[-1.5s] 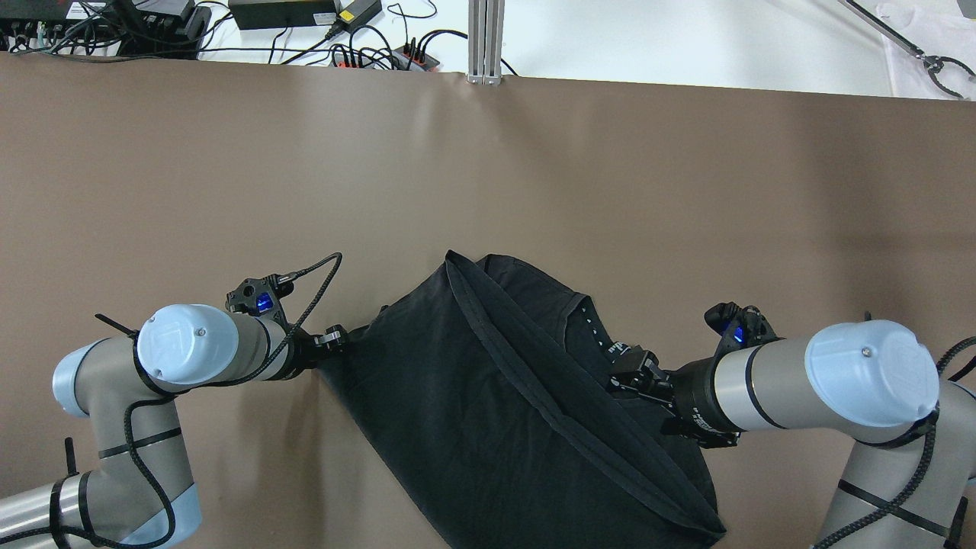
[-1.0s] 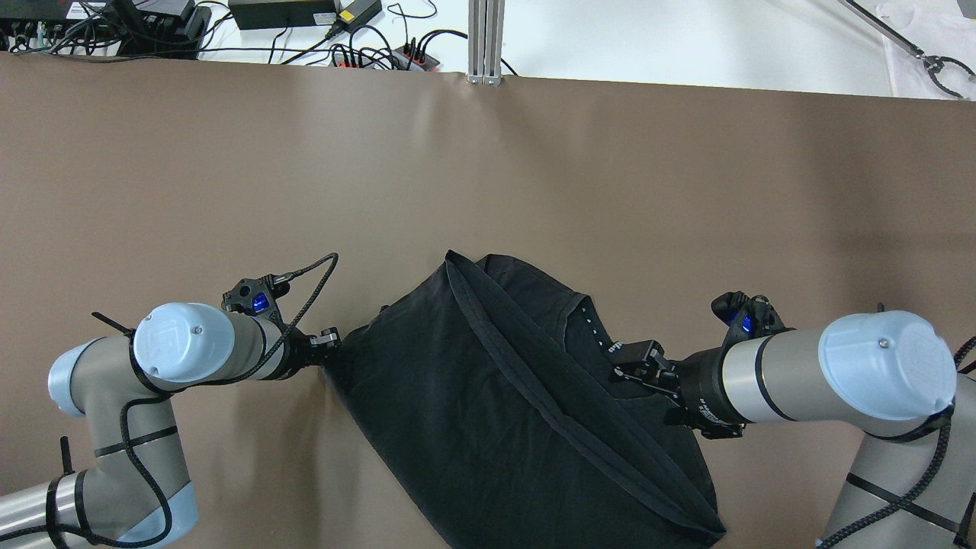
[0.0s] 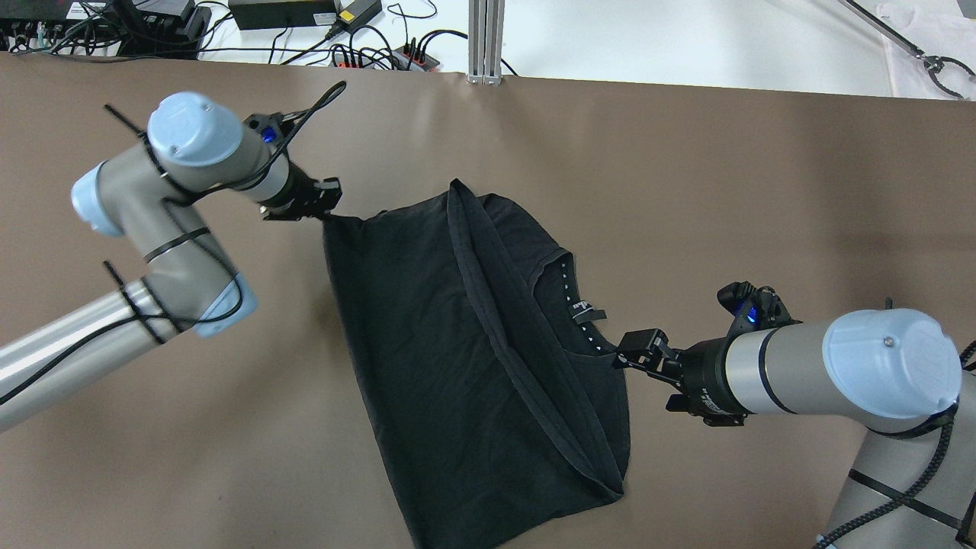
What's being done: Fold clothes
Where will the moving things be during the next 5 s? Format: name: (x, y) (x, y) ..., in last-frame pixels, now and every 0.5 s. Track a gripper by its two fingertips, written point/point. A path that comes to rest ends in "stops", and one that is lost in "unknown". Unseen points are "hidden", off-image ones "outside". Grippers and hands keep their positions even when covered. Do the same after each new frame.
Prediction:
black T-shirt: (471, 363) (471, 334) (470, 306) (470, 302) (470, 302) (470, 302) (470, 302) (470, 302) (479, 324) (490, 350) (499, 369)
robot's left gripper: (327, 216)/(329, 216) (405, 125)/(406, 125) (414, 110)/(420, 108) (384, 112)/(426, 98) (353, 126)/(399, 111) (328, 138)/(375, 123) (321, 142)/(367, 126) (323, 146)/(369, 130) stops
robot's right gripper: (619, 363)/(668, 402) (620, 351)/(670, 389) (619, 344)/(668, 380) (583, 336)/(631, 363) (527, 394)/(573, 387) (509, 442)/(534, 429) (510, 458)/(530, 446) (525, 453)/(526, 453) (572, 519)/(573, 519) (587, 533)/(597, 529) (542, 479)/(592, 463)

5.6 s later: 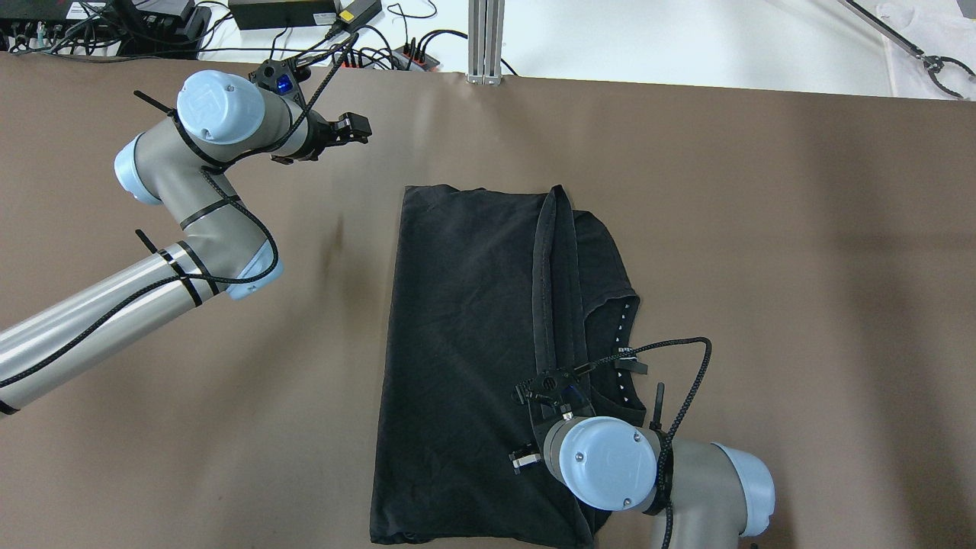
black T-shirt: (499, 369) (499, 369) (500, 370) (519, 378) (535, 387) stops
robot's right gripper: (534, 448)/(562, 437) (545, 443)/(557, 438) (567, 417)/(568, 417) (616, 453)/(616, 453) (634, 421)/(643, 417) (605, 428)/(660, 425) (606, 460)/(648, 488) (628, 502)/(661, 529) (624, 519)/(655, 544) (626, 524)/(653, 544) (633, 532)/(641, 538)

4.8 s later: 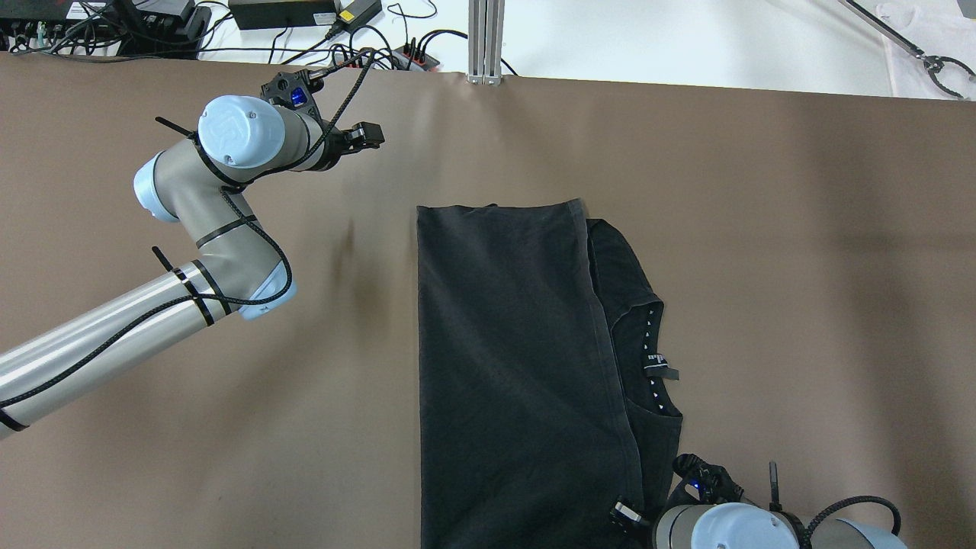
black T-shirt: (538, 392) (538, 395) (538, 395) (537, 395) (537, 395) (537, 395) (536, 392) (533, 382) (530, 371) (528, 355) (530, 319)
robot's left gripper: (329, 159)/(375, 143) (332, 161)/(377, 145) (331, 239)/(379, 218) (365, 423)/(411, 391) (392, 542)/(435, 511) outside/(431, 538) outside/(426, 544) (405, 543)/(406, 542) (381, 495)/(382, 494) (413, 373)/(414, 373) (433, 255)/(433, 254)
robot's right gripper: (630, 528)/(648, 541) (626, 533)/(631, 537) (620, 534)/(625, 538) (620, 534)/(625, 538) (620, 536)/(625, 540) (619, 536)/(624, 540) (618, 536)/(623, 540) (615, 537)/(620, 541) (603, 542)/(608, 547) (613, 460)/(618, 465) (614, 334)/(618, 338)

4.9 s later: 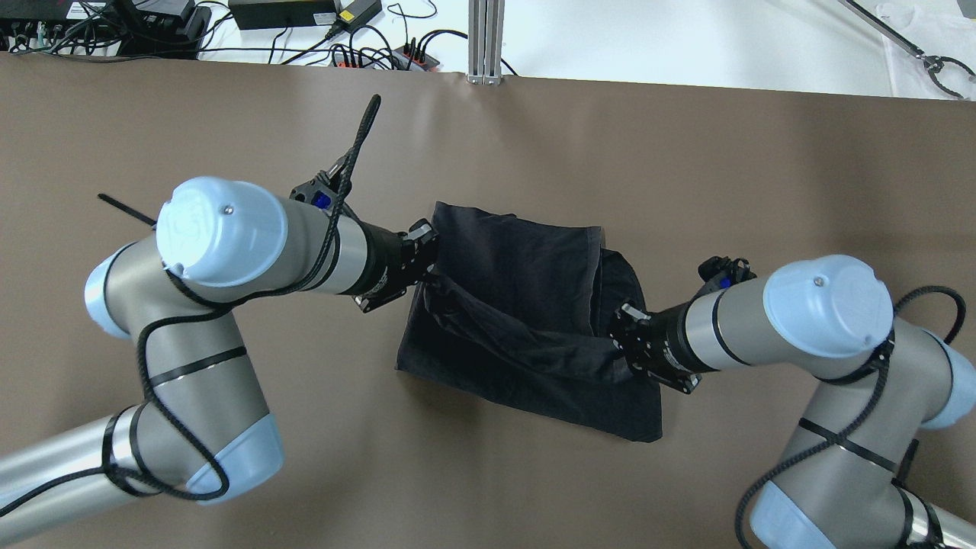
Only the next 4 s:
black T-shirt: (529, 323) (532, 307) (520, 290) stops
robot's left gripper: (432, 274)/(433, 273) (444, 214)/(444, 213) (424, 181)/(441, 167) (413, 176)/(450, 145) (336, 128)/(385, 114) (85, 87)/(145, 106) outside outside outside
robot's right gripper: (617, 359)/(621, 364) (613, 277)/(617, 281) (601, 214)/(624, 231) (596, 192)/(637, 221) (647, 196)/(696, 205) (835, 185)/(887, 166) outside outside outside

